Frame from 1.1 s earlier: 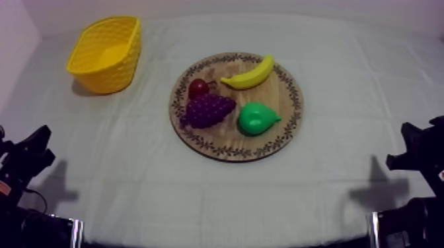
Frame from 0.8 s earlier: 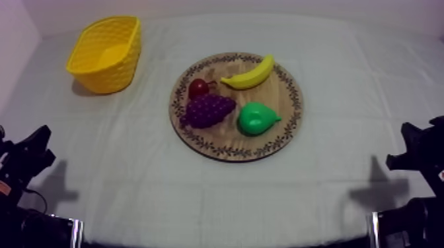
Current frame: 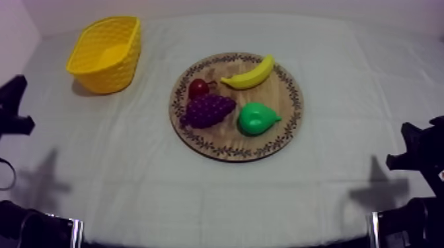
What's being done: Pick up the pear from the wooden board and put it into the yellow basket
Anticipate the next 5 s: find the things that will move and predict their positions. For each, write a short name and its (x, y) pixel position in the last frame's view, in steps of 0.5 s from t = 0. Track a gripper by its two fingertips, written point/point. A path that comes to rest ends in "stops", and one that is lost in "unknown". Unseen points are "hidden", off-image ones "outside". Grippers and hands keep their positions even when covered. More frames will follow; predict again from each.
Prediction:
green toy pear: (258, 118) (258, 118) (258, 118) (258, 118) (258, 118) (258, 118) (258, 118) (258, 118) (260, 119) (213, 18) (119, 12)
robot's left gripper: (27, 87)/(27, 87) outside outside (240, 88)/(240, 88) (239, 89)/(249, 108) (221, 74)/(253, 120) (231, 88)/(261, 127) (239, 107)/(267, 143) (242, 110)/(265, 136) (191, 27)/(220, 48) (97, 16)/(125, 26)

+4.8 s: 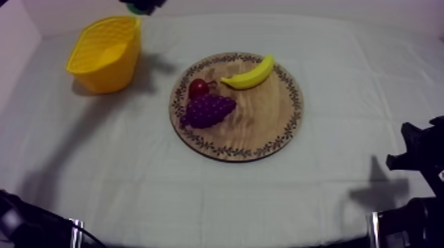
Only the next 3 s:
green toy pear: (141, 1) (85, 29) (105, 60) (105, 65) (104, 66) (102, 65) (100, 63)
robot's left gripper: (129, 10)/(158, 23) (74, 38)/(100, 44) (86, 49)/(112, 55) (97, 51)/(114, 55) (79, 42)/(79, 42) (31, 89)/(31, 89) (39, 130)/(39, 130)

